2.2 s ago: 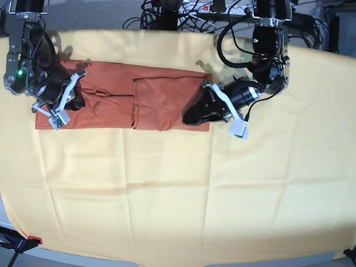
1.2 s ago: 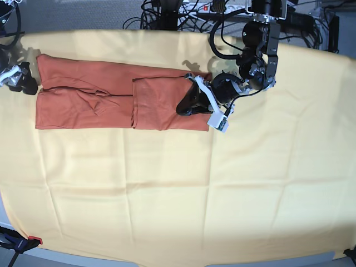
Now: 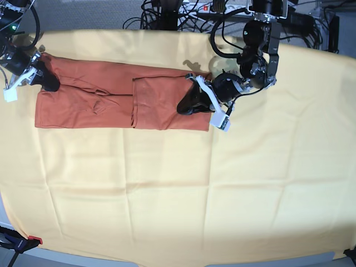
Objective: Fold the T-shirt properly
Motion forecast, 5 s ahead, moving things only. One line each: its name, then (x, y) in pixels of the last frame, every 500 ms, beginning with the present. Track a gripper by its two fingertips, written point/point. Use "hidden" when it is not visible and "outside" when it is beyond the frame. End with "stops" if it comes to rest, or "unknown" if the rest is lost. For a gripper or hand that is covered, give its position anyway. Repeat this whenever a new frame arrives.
rust-red T-shirt: (121, 97) (121, 98) (137, 100) (154, 102) (170, 104) (179, 99) (179, 99) (180, 99) (181, 98) (182, 99) (184, 99)
robot's left gripper: (180, 110)/(180, 110) (207, 124)/(207, 124) (237, 124)/(237, 124) (238, 121)/(237, 121) (237, 115)/(237, 114) (238, 114)/(238, 114) (244, 114)/(244, 114) (244, 114)/(244, 114) (243, 113)/(243, 113) (242, 108)/(242, 108) (243, 111)/(243, 111)
robot's right gripper: (57, 92)/(56, 92) (52, 100)/(51, 100) (77, 108)/(75, 109) (158, 107)/(156, 109) (203, 102)/(201, 105) (230, 97)/(216, 125) (220, 98)/(204, 126) (207, 108)/(206, 111) (223, 128)/(222, 131) (246, 139)/(238, 153) (226, 171)/(222, 176)

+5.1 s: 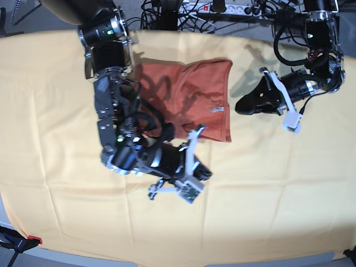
rust-red T-shirt: (184, 99) (184, 99) (183, 100) (183, 107) (182, 116) (174, 122) stops
robot's left gripper: (237, 109)/(237, 109) (203, 72)/(202, 72) (208, 71)/(208, 71) (209, 88)/(209, 88) (219, 129)/(218, 129) (194, 148)/(194, 148) (202, 154)/(202, 153) (216, 133)/(216, 132) (234, 70)/(234, 70) outside outside
robot's right gripper: (214, 177)/(213, 178) (163, 161)/(162, 162) (163, 138)/(163, 139) (161, 121)/(160, 122) (148, 100)/(148, 101) (151, 91)/(150, 92) (146, 105)/(146, 106) (109, 116)/(109, 117) (91, 69)/(91, 70) (87, 8)/(86, 9) outside

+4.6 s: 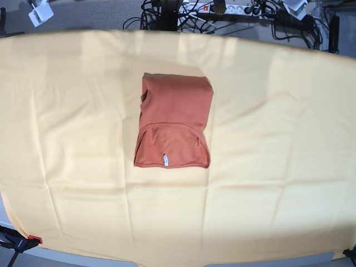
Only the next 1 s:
robot's right gripper: outside outside (114, 6)/(113, 6)

